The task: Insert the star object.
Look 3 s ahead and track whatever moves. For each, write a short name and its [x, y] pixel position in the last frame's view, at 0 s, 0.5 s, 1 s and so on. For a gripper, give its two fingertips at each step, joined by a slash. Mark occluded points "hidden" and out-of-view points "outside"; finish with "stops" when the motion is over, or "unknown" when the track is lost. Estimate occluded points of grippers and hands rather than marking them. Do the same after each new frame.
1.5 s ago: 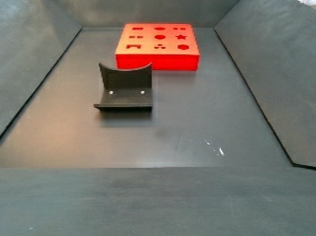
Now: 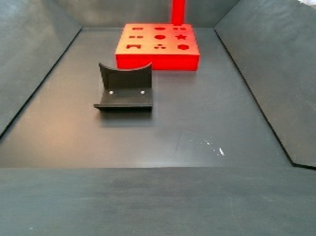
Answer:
red star peg: [178, 5] [179, 11] [180, 16] [181, 20] [182, 20] [182, 23] [180, 30]
robot gripper: outside outside outside [174, 11]/[189, 12] [175, 12]/[189, 13] [175, 15]/[190, 16] [172, 23]/[187, 24]

